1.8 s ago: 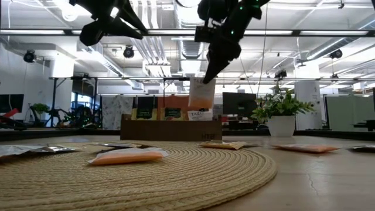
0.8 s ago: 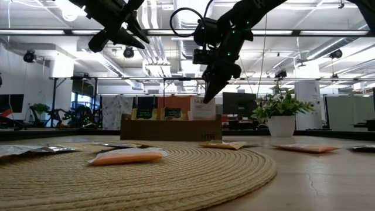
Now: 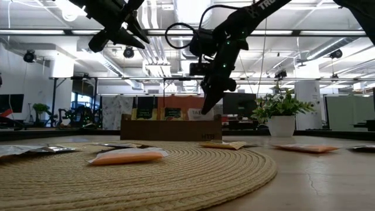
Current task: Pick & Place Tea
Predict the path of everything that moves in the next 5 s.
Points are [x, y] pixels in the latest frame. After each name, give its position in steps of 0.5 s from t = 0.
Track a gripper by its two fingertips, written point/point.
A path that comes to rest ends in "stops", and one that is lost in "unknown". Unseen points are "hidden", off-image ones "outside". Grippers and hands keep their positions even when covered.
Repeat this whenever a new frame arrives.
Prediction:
robot's left gripper: [145, 46]/[149, 42] [145, 46]/[149, 42] [145, 47]/[149, 42] [131, 58]/[135, 54] [117, 42]/[121, 34] [92, 25]/[96, 15] [70, 14]/[72, 1] [84, 15]/[86, 3] [107, 16]/[110, 6] [137, 52]/[140, 44] [139, 64]/[141, 59]
robot's right gripper: [203, 114]/[203, 114] [201, 111]/[201, 111] [204, 102]/[203, 102] [203, 61]/[203, 63] [206, 27]/[206, 31] outside outside outside [259, 38]/[260, 41] [217, 77]/[218, 79] [235, 88]/[237, 90]

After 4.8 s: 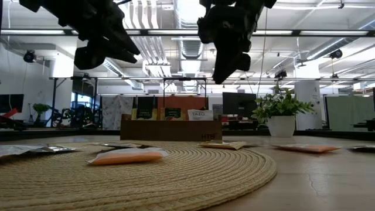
yellow and red tea packet: [119, 145] [119, 145] [119, 145] [119, 145] [119, 145] [119, 145] [119, 145] [120, 145] [124, 145] [139, 142] [145, 139]
yellow-green tea packet: hidden hidden hidden hidden hidden hidden hidden hidden hidden [4, 144] [18, 146]
round woven placemat: [126, 175] [126, 175] [126, 175] [126, 175] [126, 175] [126, 175] [126, 175] [126, 175] [126, 174] [127, 171] [134, 167]
orange and white tea packet: [128, 156] [128, 156] [128, 156] [128, 156] [128, 156] [128, 156] [128, 156] [128, 156] [130, 155] [147, 152] [168, 151]
orange and white tea packet: [7, 151] [7, 151] [7, 151] [7, 151] [7, 151] [7, 151] [7, 151] [7, 151] [8, 151] [19, 152] [39, 152]
dark foil tea packet: [52, 150] [52, 150] [52, 150] [52, 150] [52, 150] [52, 150] [52, 150] [52, 150] [54, 150] [73, 147] [93, 146]
tan tea packet: [223, 145] [223, 145] [223, 145] [223, 145] [223, 145] [223, 145] [223, 145] [223, 145] [224, 145] [226, 143] [232, 142]
robot's left gripper: [136, 61]/[139, 54] [128, 75]/[130, 70] [68, 90]/[68, 85] [63, 84]/[63, 78] [85, 100]/[82, 99] [99, 115]/[93, 115] [89, 116]/[83, 117] [101, 130]/[94, 135] [103, 149]/[95, 156] [123, 136]/[119, 143] [136, 133]/[136, 133]
robot's right gripper: [216, 81]/[218, 84] [233, 86]/[235, 90] [189, 84]/[192, 89] [200, 105]/[203, 108] [208, 101]/[209, 105] [180, 95]/[180, 100] [149, 124]/[151, 130] [147, 130]/[148, 134] [148, 130]/[149, 135] [152, 133]/[153, 138] [153, 131]/[154, 136]

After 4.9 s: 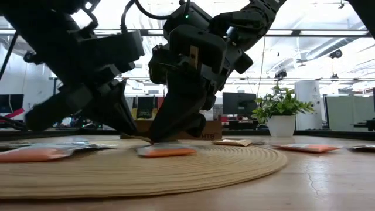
yellow and red tea packet: [145, 139] [142, 136] [139, 132] [136, 129] [123, 141] [123, 141] [123, 141] [117, 137] [115, 134] [119, 129] [142, 96]
yellow-green tea packet: [18, 146] [21, 146] [25, 146] [29, 145] [29, 145] [29, 145] [29, 145] [26, 146] [25, 146] [27, 146] [33, 145]
round woven placemat: [134, 167] [136, 165] [138, 164] [139, 162] [139, 162] [139, 162] [139, 162] [138, 163] [137, 163] [139, 163] [143, 162]
orange and white tea packet: [167, 151] [171, 150] [175, 149] [179, 149] [179, 149] [179, 149] [179, 149] [178, 149] [177, 149] [178, 149] [182, 149]
orange and white tea packet: [38, 152] [45, 152] [53, 151] [60, 151] [60, 151] [60, 151] [60, 151] [57, 151] [56, 151] [58, 151] [62, 151]
dark foil tea packet: [93, 147] [97, 146] [101, 146] [105, 146] [105, 146] [105, 146] [105, 146] [103, 146] [103, 146] [104, 146] [108, 146]
robot's left gripper: [134, 133]/[134, 133] [143, 117]/[143, 117] [147, 77]/[147, 77] [154, 60]/[154, 60] [140, 76]/[140, 76] [118, 101]/[118, 100] [113, 118]/[116, 113] [111, 125]/[113, 122] [108, 132]/[111, 128] [113, 128]/[114, 125] [136, 92]/[136, 92]
robot's right gripper: [153, 132]/[154, 137] [162, 124]/[162, 130] [182, 85]/[182, 88] [212, 83]/[212, 85] [230, 85]/[231, 89] [154, 97]/[156, 101] [123, 122]/[127, 126] [126, 143]/[130, 146] [127, 145]/[131, 147] [127, 145]/[131, 147] [156, 100]/[159, 102]

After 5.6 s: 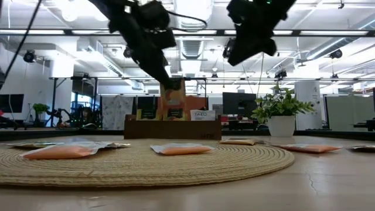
yellow and red tea packet: [173, 93] [173, 110] [173, 116] [173, 119] [174, 121] [174, 121] [174, 121] [174, 121] [174, 121] hidden hidden
yellow-green tea packet: [34, 145] [34, 145] [34, 145] [34, 145] [34, 145] [34, 145] [34, 145] [34, 145] [36, 145] [40, 144] [46, 144]
robot's left gripper: [170, 87]/[170, 87] [172, 104]/[172, 104] [172, 110]/[172, 110] [168, 103]/[168, 104] [173, 64]/[173, 61] [115, 91]/[113, 87] [59, 114]/[55, 111] [27, 125]/[25, 124] [23, 140]/[26, 138] [37, 137]/[42, 133] [29, 137]/[33, 133]
robot's right gripper: [229, 64]/[231, 66] [238, 69]/[240, 71] [238, 69]/[240, 71] [238, 69]/[240, 70] [238, 80]/[240, 82] [214, 96]/[216, 99] [170, 98]/[172, 102] [123, 94]/[129, 102] [107, 93]/[114, 104] [100, 97]/[107, 108] [107, 107]/[114, 116]

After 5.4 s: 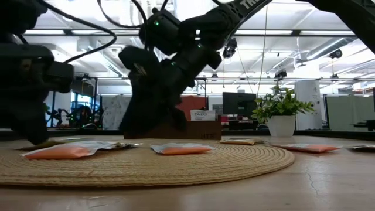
yellow-green tea packet: [52, 144] [70, 143] [88, 143] [107, 142] [105, 140] [103, 139] [100, 139] [98, 139] [97, 139] [98, 138] [100, 136]
orange and white tea packet: [183, 149] [186, 149] [188, 149] [191, 149] [191, 149] [190, 149] [188, 149] [185, 149] stops
orange and white tea packet: [63, 151] [62, 151] [60, 152] [58, 152] [58, 152] [57, 152] [54, 152] [50, 152] stops
robot's left gripper: [40, 147]/[42, 143] [73, 149]/[76, 144] [89, 140]/[92, 135] [92, 136]/[95, 131] [90, 119]/[93, 113] [79, 129]/[84, 123] [79, 135]/[84, 129] [78, 141]/[83, 136] [84, 139]/[88, 133] [83, 141]/[88, 136] [90, 140]/[95, 134]
robot's right gripper: [121, 128]/[128, 135] [132, 126]/[138, 133] [145, 127]/[152, 132] [117, 101]/[124, 111] [122, 141]/[127, 145] [124, 143]/[128, 147] [121, 143]/[126, 146] [118, 141]/[123, 145] stops

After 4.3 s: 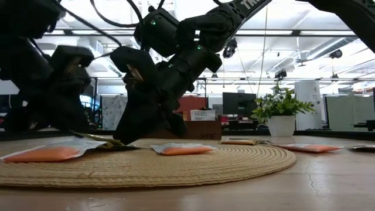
yellow-green tea packet: [97, 139] [99, 137] [104, 130] [114, 116] [131, 91] [142, 91] [143, 106] [146, 114] [147, 119] stops
robot's left gripper: [83, 136]/[88, 131] [88, 146]/[93, 140] [92, 135]/[97, 129] [103, 127]/[104, 127] [130, 71]/[130, 71] [144, 81]/[144, 81] [144, 98]/[144, 98] [146, 109]/[146, 109] [150, 109]/[149, 110] [148, 99]/[146, 101] [151, 75]/[151, 72]
robot's right gripper: [117, 140]/[121, 144] [117, 140]/[121, 144] [118, 140]/[122, 144] [122, 126]/[126, 130] [171, 73]/[173, 74] [209, 74]/[211, 75] [227, 83]/[229, 84] [227, 86]/[229, 87] stops

